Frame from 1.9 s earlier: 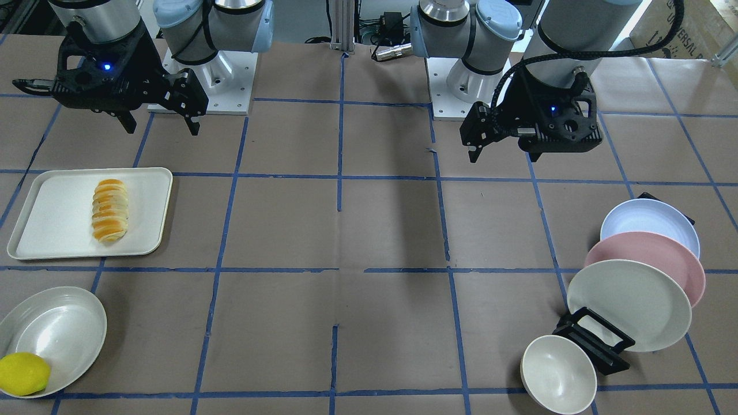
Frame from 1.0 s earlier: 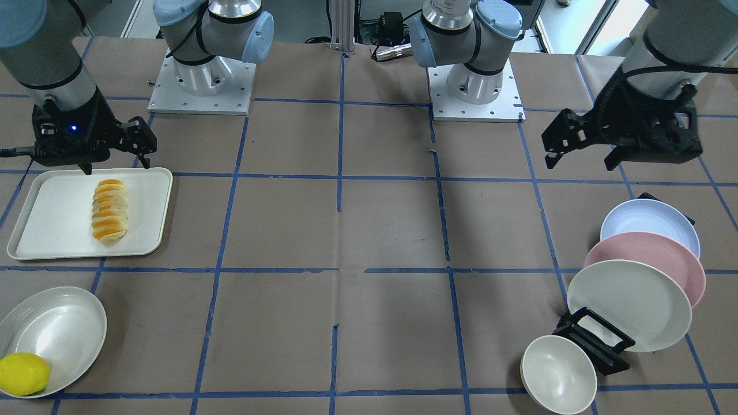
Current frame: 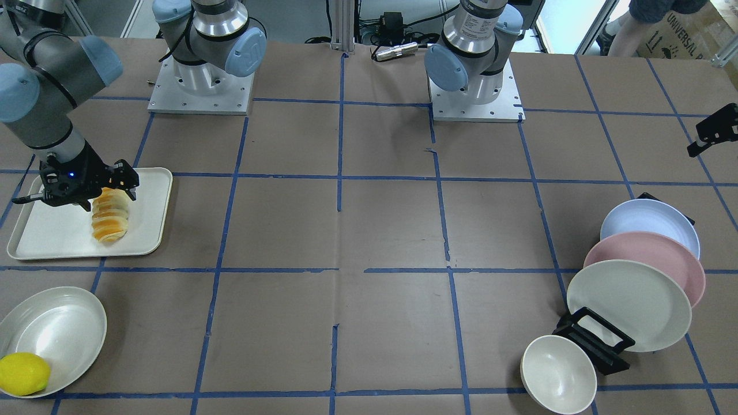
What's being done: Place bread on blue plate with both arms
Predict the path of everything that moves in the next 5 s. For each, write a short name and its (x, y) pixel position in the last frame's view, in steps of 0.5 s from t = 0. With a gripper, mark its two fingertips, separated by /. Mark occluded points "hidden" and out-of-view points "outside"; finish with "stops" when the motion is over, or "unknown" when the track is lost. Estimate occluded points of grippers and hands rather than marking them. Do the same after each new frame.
golden bread loaf: (110, 210) (110, 210) (110, 210) (110, 208) (85, 168) (59, 129) (51, 97) (87, 85) (129, 85) (178, 101) (206, 117)
light blue plate: (649, 235) (649, 235) (649, 235) (649, 235) (653, 232) (658, 228) (663, 217) (669, 187) (651, 171) (593, 178) (514, 193)
robot's left gripper: (737, 162)/(692, 153) outside/(706, 180) (737, 225)/(702, 213) (712, 250)/(680, 237) (695, 250)/(677, 242) (693, 247)/(690, 245) (710, 238)/(708, 237) (725, 205)/(723, 204) (724, 167)/(722, 166) (677, 179)/(675, 178) (561, 197)/(559, 196)
robot's right gripper: (132, 198)/(90, 208) (128, 208)/(87, 218) (129, 211)/(92, 220) (117, 216)/(108, 218) (97, 213)/(92, 213) (65, 160)/(58, 161) (41, 102)/(34, 101) (80, 84)/(72, 84) (143, 98)/(136, 97) (200, 116)/(193, 116) (206, 122)/(199, 122)

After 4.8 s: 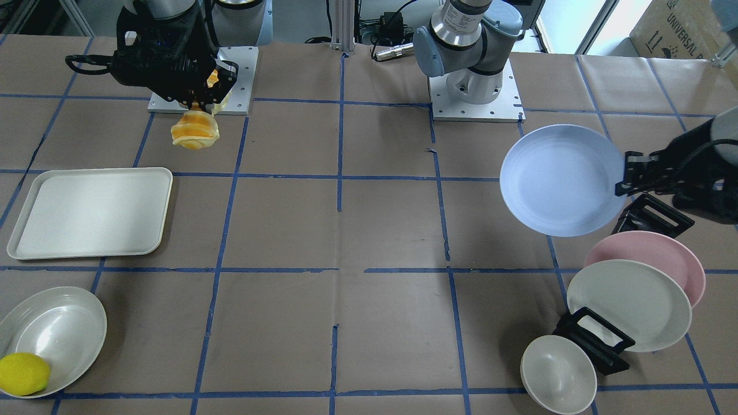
golden bread loaf: (203, 110) (210, 125) (217, 144) (232, 193) (286, 235) (323, 251) (339, 258) stops
light blue plate: (564, 181) (462, 206) (368, 231) (343, 256) (350, 261) stops
robot's left gripper: (620, 191)/(618, 190) (503, 206)/(501, 206) (414, 241)/(412, 240) (387, 263)/(384, 262) (409, 281)/(373, 272) (442, 260)/(392, 249) (477, 230)/(423, 223) (518, 192)/(462, 188) (525, 175)/(468, 171) stops
robot's right gripper: (207, 119)/(200, 119) (207, 129)/(200, 128) (220, 147)/(213, 147) (235, 199)/(229, 199) (289, 241)/(284, 241) (331, 260)/(326, 260) (343, 263)/(338, 263) (351, 263)/(344, 263) (365, 259)/(327, 261) (359, 258)/(314, 260) (293, 263)/(239, 261)

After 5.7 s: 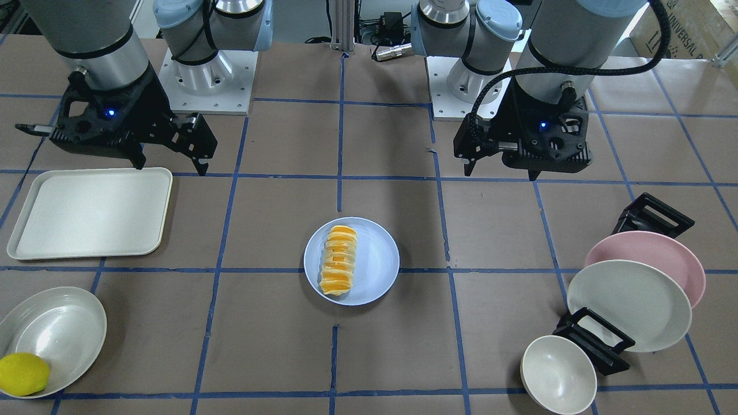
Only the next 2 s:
robot's right gripper: (203, 174)/(145, 168) (198, 136)/(140, 129) stops

